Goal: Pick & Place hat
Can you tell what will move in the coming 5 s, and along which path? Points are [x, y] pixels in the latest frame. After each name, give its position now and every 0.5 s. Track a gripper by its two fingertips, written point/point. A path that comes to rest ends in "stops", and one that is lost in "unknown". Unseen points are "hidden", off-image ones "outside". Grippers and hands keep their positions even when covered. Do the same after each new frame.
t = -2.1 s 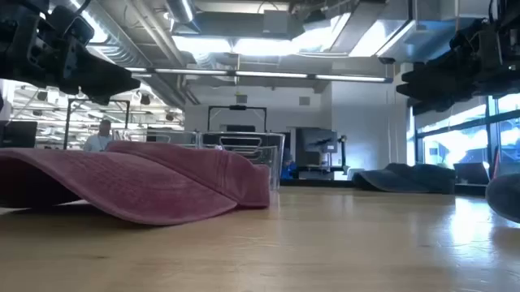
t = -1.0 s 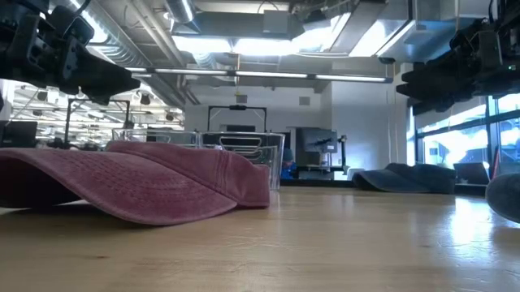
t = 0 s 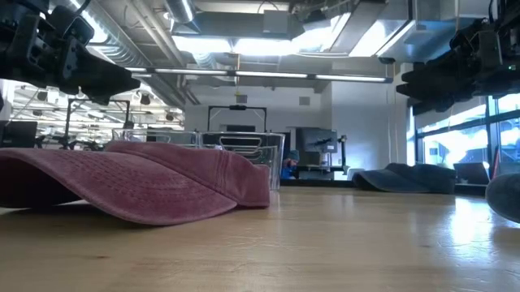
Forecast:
maroon baseball cap: [135, 181] [135, 181] [135, 181] [135, 181] [135, 181] [135, 181] [135, 181] [136, 181] [139, 181] [218, 129] [215, 47]
robot's left gripper: [140, 84]/[132, 77] [140, 84]/[132, 77] [141, 85]/[134, 82] [147, 61]/[142, 52] [161, 11]/outside [221, 79]/[223, 71] [226, 142]/[223, 137] [200, 198]/[194, 198] [194, 203]/[193, 203] [222, 78]/[222, 76] outside
robot's right gripper: [399, 79]/[395, 89] [398, 81]/[395, 89] [396, 82]/[395, 90] [395, 84]/[396, 92] [395, 87]/[399, 96] stops

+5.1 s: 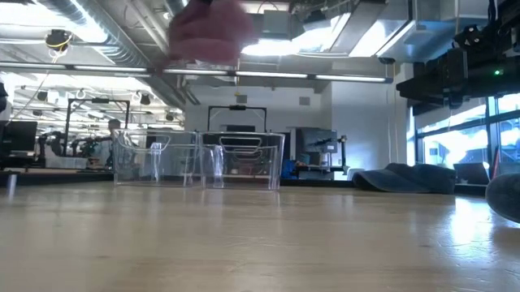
maroon baseball cap: [210, 30] [187, 92] [183, 127] [184, 145] stops
robot's left gripper: [210, 4]/[210, 3] [188, 52]/[188, 52] [190, 98]/[190, 98] [195, 112]/[195, 114] [193, 111]/[193, 114] [201, 85]/[204, 86] [237, 37]/[238, 29] [238, 30]/[238, 20] [238, 24]/[236, 13] stops
robot's right gripper: [395, 89]/[399, 94] [395, 89]/[399, 94] [395, 89]/[399, 94] [395, 88]/[399, 95] [395, 88]/[399, 95] [401, 49]/[404, 62] [401, 39]/[408, 53] [411, 73]/[428, 78] [416, 122]/[435, 125] [419, 143]/[436, 140] [417, 168]/[430, 163]

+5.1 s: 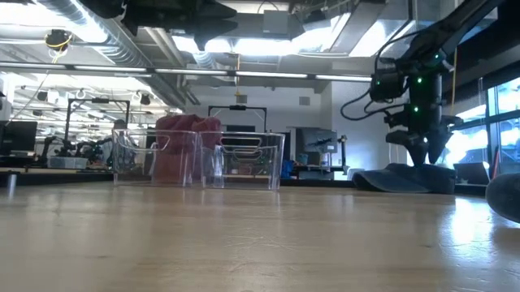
dark blue baseball cap: [405, 179] [405, 179] [381, 126] [347, 67] [298, 38] [262, 24] [251, 18] [246, 16] [240, 26] [233, 36] [228, 47]
robot's left gripper: [238, 25]/[236, 14] [237, 25]/[236, 14] [237, 26]/[237, 16] [237, 28]/[237, 15] [238, 24]/[238, 8] [238, 19]/[236, 2] [242, 3]/outside [242, 2]/outside [241, 0]/outside outside outside
robot's right gripper: [419, 171]/[432, 166] [423, 180]/[427, 178] [406, 128]/[406, 128] [366, 50]/[366, 50] [316, 12]/[316, 12] outside outside outside outside outside [310, 26]/[308, 21]

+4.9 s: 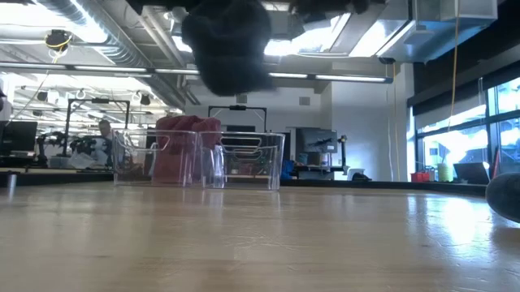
dark blue baseball cap: [227, 44] [235, 69] [245, 112] [246, 135] [249, 135] [252, 134] [250, 139] [249, 157] stops
robot's left gripper: outside [252, 17]/[251, 16] [257, 74]/[256, 73] [255, 100]/[255, 100] [259, 97]/[259, 98] [265, 94]/[264, 95] [260, 97]/[258, 99] [259, 93]/[257, 98] [282, 56]/[283, 50] outside outside
robot's right gripper: [299, 17]/[297, 10] [336, 63]/[335, 59] [341, 69]/[342, 66] [339, 68]/[340, 65] [339, 68]/[340, 65] [339, 68]/[340, 65] [339, 68]/[340, 65] [339, 68]/[341, 65] [336, 65]/[339, 67] [378, 33]/[372, 46] outside

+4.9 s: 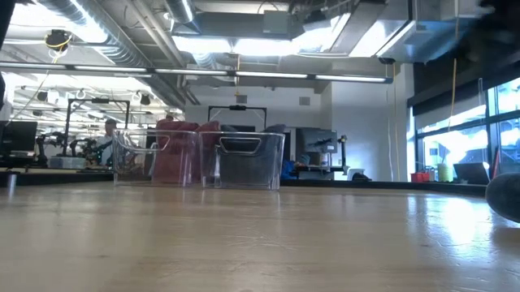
dark blue baseball cap: [509, 197] [509, 197] [509, 197] [507, 192] [486, 155] [450, 55] [403, 55] [377, 56] [364, 52] [357, 49] [345, 49]
robot's left gripper: outside outside outside outside outside outside [301, 16]/outside [301, 5]/outside [301, 15]/outside [302, 4]/outside outside
robot's right gripper: outside/[487, 71] outside outside outside outside [461, 58]/[461, 58] [359, 21]/[359, 21] [339, 22]/[339, 22] [338, 9]/[338, 9] [329, 5]/[329, 5] [331, 5]/[329, 3]

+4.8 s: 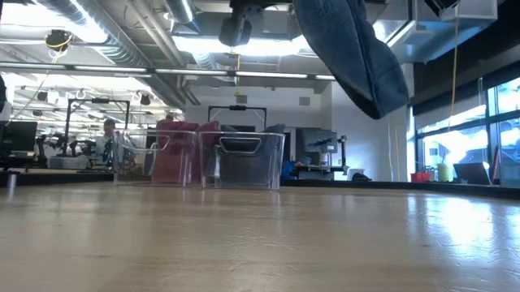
dark blue baseball cap: [353, 49] [335, 49] [326, 22] hidden hidden [289, 3] [288, 2] [281, 7] [308, 13] [270, 45] [261, 86]
robot's left gripper: outside outside outside outside outside outside outside outside outside outside [216, 9]/outside
robot's right gripper: [329, 5]/[329, 4] outside outside outside outside outside outside outside outside [276, 16]/[277, 16] [261, 57]/[262, 57]

